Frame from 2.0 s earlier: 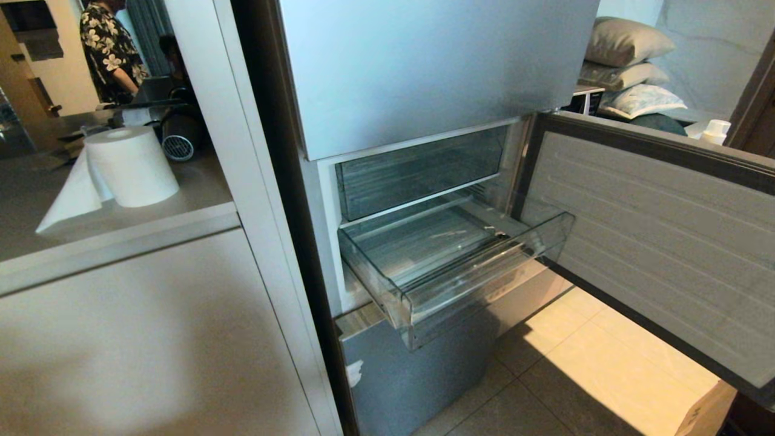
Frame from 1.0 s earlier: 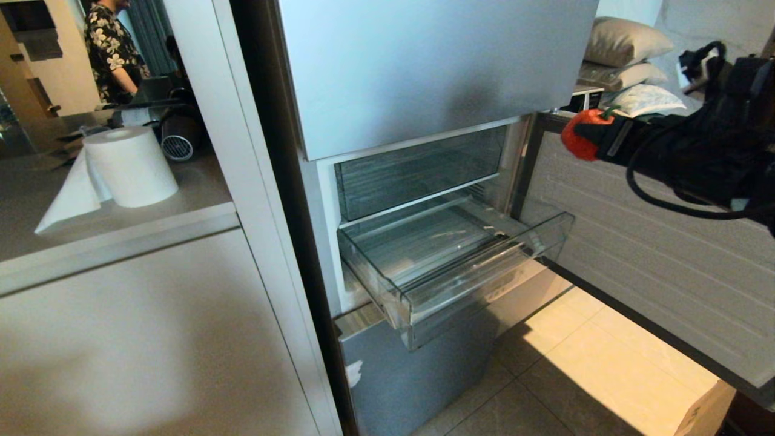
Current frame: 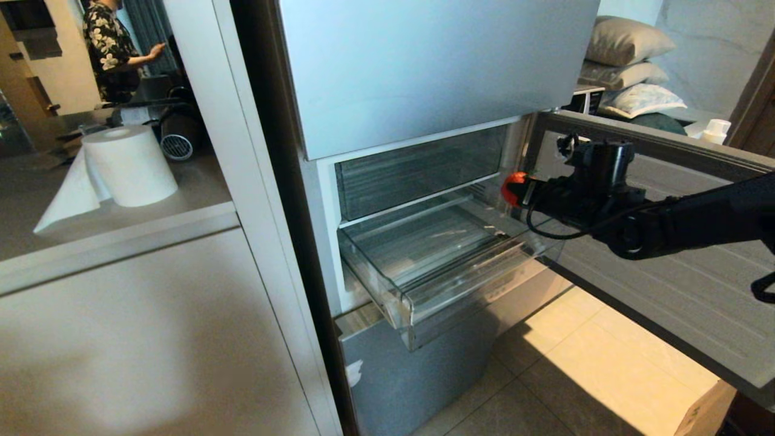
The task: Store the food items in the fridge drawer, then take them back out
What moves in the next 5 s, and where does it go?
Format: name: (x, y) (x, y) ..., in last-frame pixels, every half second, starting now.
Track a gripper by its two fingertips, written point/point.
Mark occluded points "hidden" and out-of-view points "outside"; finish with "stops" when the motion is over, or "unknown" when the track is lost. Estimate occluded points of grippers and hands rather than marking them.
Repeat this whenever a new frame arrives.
red bell pepper: (518, 190) (519, 216) (521, 242) (508, 239) (502, 239) stops
robot's right gripper: (507, 183)/(533, 188) (498, 192)/(523, 197) (484, 189)/(518, 196) (503, 176)/(532, 183) (662, 118)/(663, 119) outside outside outside outside outside outside

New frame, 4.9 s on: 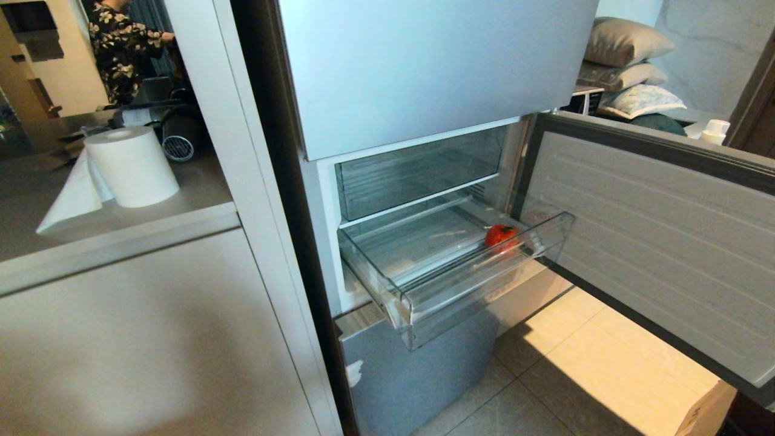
red apple: hidden hidden hidden hidden hidden hidden hidden hidden hidden (623, 107) (506, 169)
robot's right gripper: outside outside outside outside outside outside outside outside outside (575, 116)/(617, 121) (472, 168)/(506, 169)

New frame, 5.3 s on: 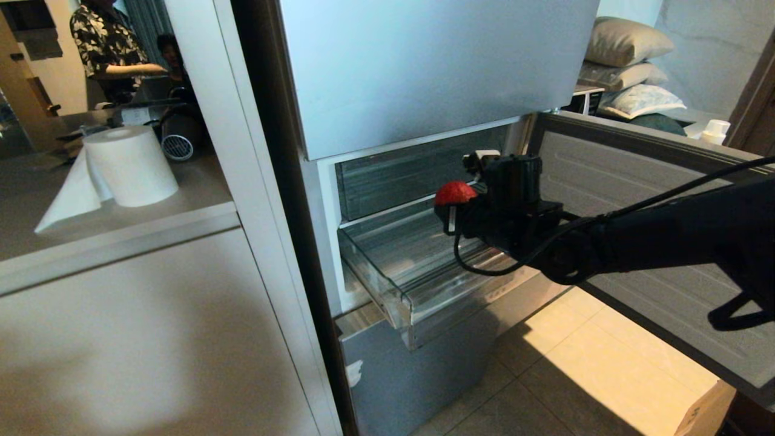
red bell pepper: hidden hidden hidden hidden hidden (498, 237) (483, 227) (467, 218) (450, 208) stops
red apple: (457, 202) (436, 229) (430, 251) (423, 264) (416, 277) (408, 284) (393, 269) (378, 254) (364, 235) (360, 229) (360, 229)
clear plastic fridge drawer: (444, 260) (444, 260) (444, 260) (444, 260) (444, 260) (443, 258) (435, 248) (427, 238) (419, 228) stops
robot's right gripper: (435, 205)/(466, 203) (418, 233)/(448, 229) (411, 236)/(448, 231) (405, 226)/(450, 221) (450, 243)/(480, 241) (482, 307)/(483, 307) (456, 328)/(457, 328) (419, 313)/(420, 313) (394, 288)/(395, 288) (425, 296)/(426, 296) (585, 245)/(586, 245)

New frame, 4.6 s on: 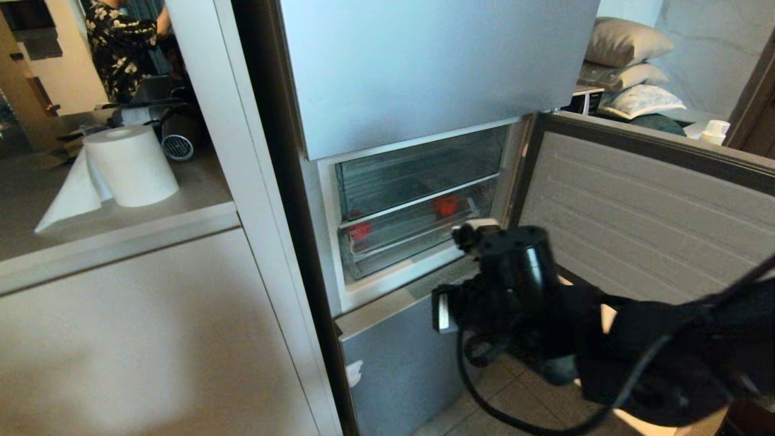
robot's right gripper: (439, 285)/(440, 285) (642, 240)/(643, 240) outside outside outside outside outside outside stops

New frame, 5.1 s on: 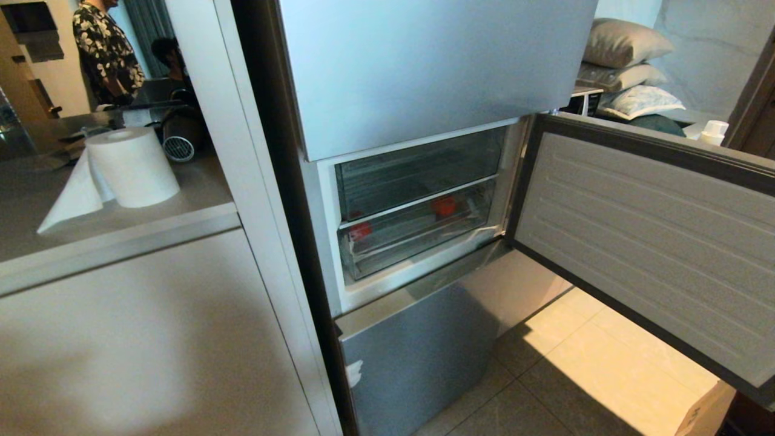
silver fridge door: (666, 236) (666, 236) (665, 237) (664, 238) (659, 245) (661, 244) (662, 241) (662, 241) (658, 246) (654, 252) (649, 258)

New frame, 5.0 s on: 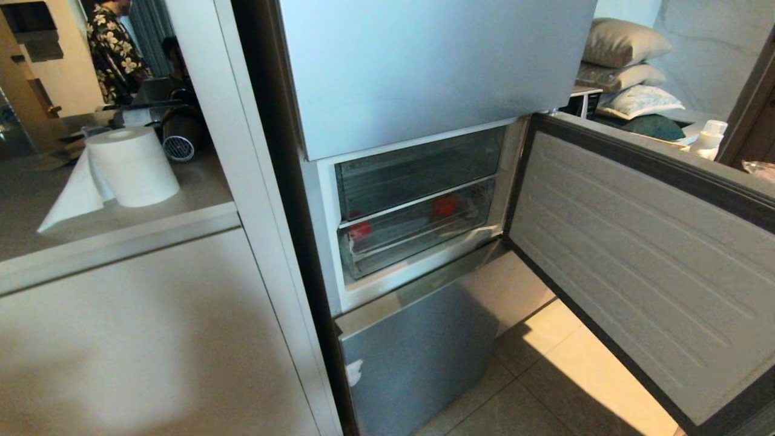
silver fridge door: (649, 258) (596, 261) (543, 264) (492, 265) (461, 248) (432, 217) stops
robot's right gripper: outside (724, 194)/(723, 196) (685, 212)/(684, 214) (589, 266)/(590, 267) (475, 239)/(476, 240) (407, 198)/(408, 199) (423, 210)/(424, 211) (603, 267)/(604, 267) outside outside outside

